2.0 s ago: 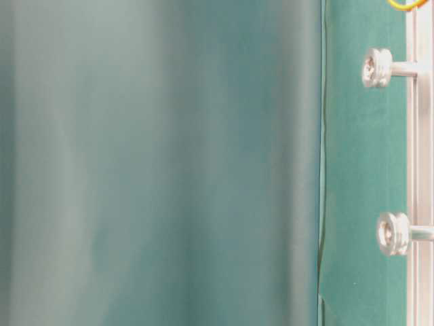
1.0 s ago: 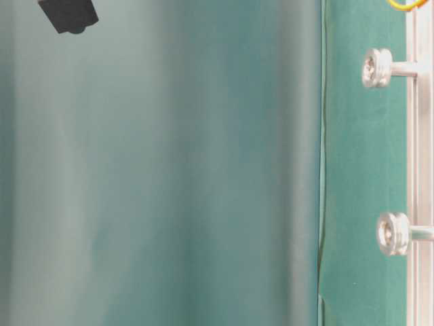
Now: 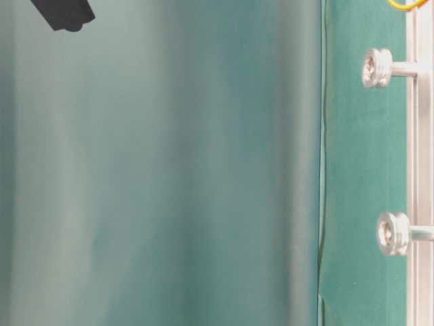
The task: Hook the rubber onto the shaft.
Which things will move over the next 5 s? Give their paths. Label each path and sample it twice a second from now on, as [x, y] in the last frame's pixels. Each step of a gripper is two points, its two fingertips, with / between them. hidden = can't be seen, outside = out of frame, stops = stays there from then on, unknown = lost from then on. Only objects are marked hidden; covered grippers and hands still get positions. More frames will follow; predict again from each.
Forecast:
orange rubber band: [408, 4] [408, 4] [408, 4] [408, 4] [408, 4] [410, 3] [411, 2] [407, 2] [377, 5] [313, 7] [303, 7]

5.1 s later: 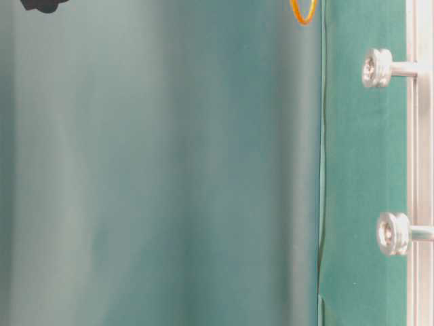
orange rubber band: [304, 7] [301, 12] [298, 28] [297, 46] [298, 49] [299, 51] [306, 54] [323, 55] [340, 56] [346, 56] [353, 54]
black robot gripper: outside outside outside [293, 21]/[294, 12] [295, 25]/[296, 16] [297, 29]/[298, 20] [305, 32]/[307, 23] [324, 34]/[325, 25] [342, 35]/[344, 26] [349, 35]/[351, 26] [357, 30]/[359, 21]

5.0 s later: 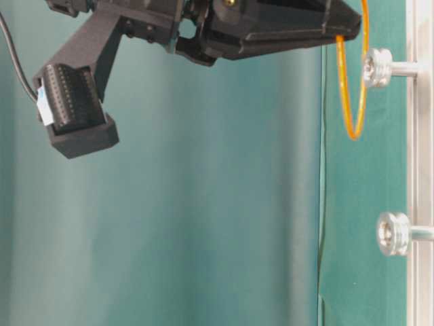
orange rubber band: [353, 54] [361, 64] [368, 58] [372, 56] [370, 56] [367, 59] [366, 62] [364, 66] [358, 84] [352, 103] [351, 122]
black robot gripper: [357, 30]/[359, 21] [368, 38]/[370, 29] [386, 27]/[388, 18] [395, 25]/[397, 15] [395, 26]/[397, 16] [389, 48]/[392, 38] [381, 80]/[385, 70] [372, 93]/[377, 82] [353, 141]/[357, 130] [340, 180]/[344, 170] [334, 214]/[338, 205]

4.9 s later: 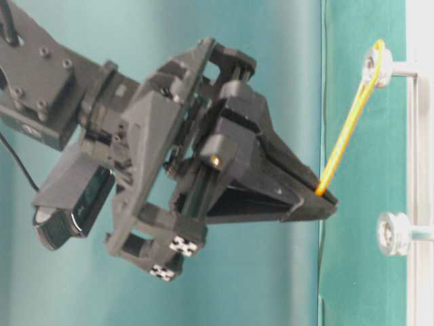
orange rubber band: [350, 121] [354, 127] [356, 140] [361, 145] [368, 150] [372, 153] [377, 156] [381, 157] [385, 158] [390, 157] [396, 154]
black robot gripper: [334, 212]/[338, 202] [336, 225]/[340, 216] [346, 249]/[349, 240] [356, 258]/[359, 249] [374, 267]/[375, 258] [384, 273]/[386, 265] [393, 278]/[394, 269] [401, 280]/[403, 272] [411, 283]/[413, 273] [424, 281]/[425, 271] [432, 251]/[432, 242]

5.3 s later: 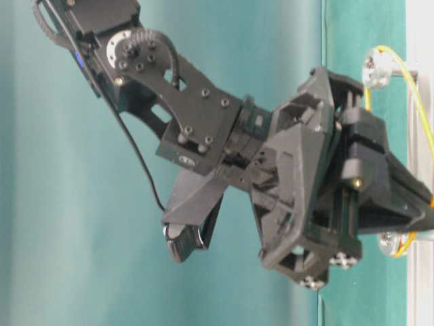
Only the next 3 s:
orange rubber band: [400, 151] [399, 151] [397, 150] [395, 150] [389, 151] stops
black robot gripper: [433, 221]/[433, 212] [433, 191]/[433, 182] [433, 168]/[433, 159] [433, 173]/[433, 152] [433, 193]/[431, 131] [380, 189]/[381, 130] [324, 184]/[330, 129]

